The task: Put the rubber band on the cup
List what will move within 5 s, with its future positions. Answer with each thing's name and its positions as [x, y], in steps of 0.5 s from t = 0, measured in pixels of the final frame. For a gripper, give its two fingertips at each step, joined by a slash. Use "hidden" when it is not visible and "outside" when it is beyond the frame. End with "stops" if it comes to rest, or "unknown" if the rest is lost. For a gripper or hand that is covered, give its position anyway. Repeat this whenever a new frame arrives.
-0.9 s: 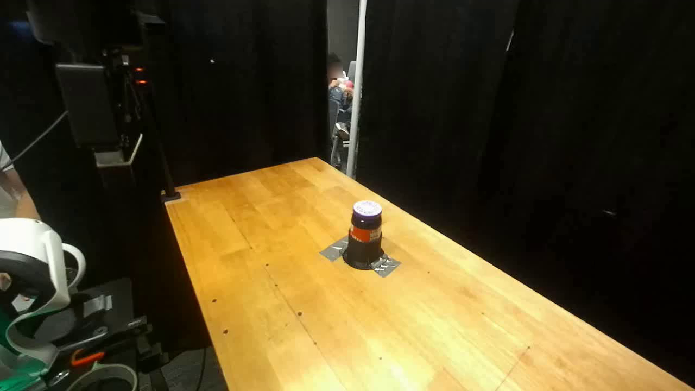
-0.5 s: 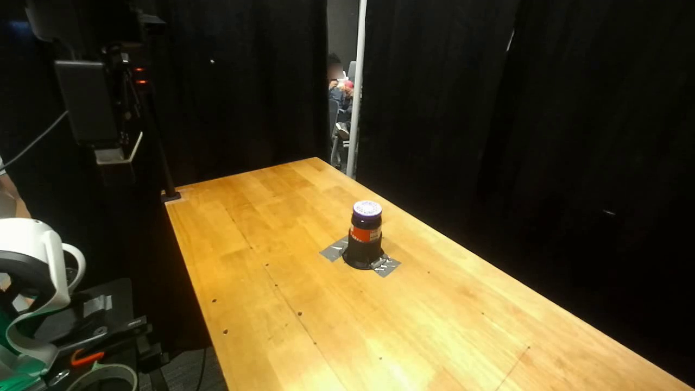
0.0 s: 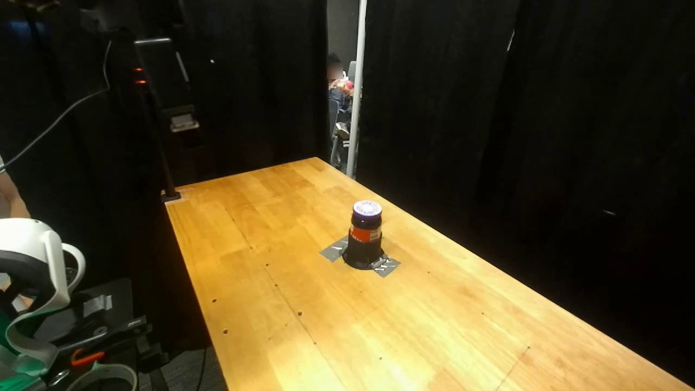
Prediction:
rubber band: [184, 129] [291, 132] [327, 156] [358, 181] [369, 197] [370, 211] [373, 217] [375, 219] [372, 221] [369, 221] [366, 221]
gripper: [193, 149]/[188, 132] [311, 143]/[290, 132] [359, 180]/[338, 168] [376, 197]/[356, 183] [385, 214]/[367, 198] [384, 227]/[367, 210] [389, 230]/[372, 213] [394, 233]/[378, 214] [379, 236]/[366, 218] [369, 236]/[357, 217] [359, 239]/[348, 220]

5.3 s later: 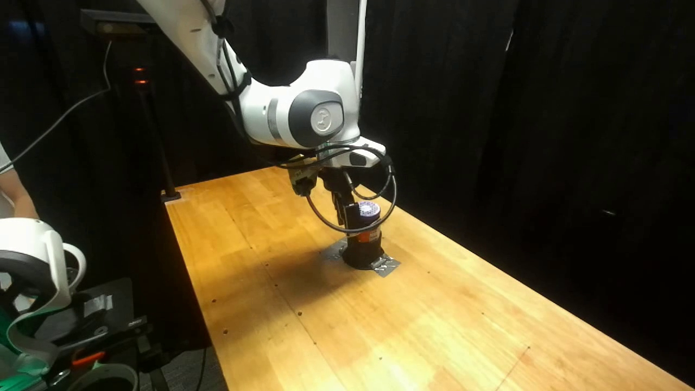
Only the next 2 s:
gripper: [352, 244]/[342, 225] [346, 239]/[342, 230] [348, 227]/[347, 225] [348, 219]/[348, 217] [328, 220]/[327, 218]

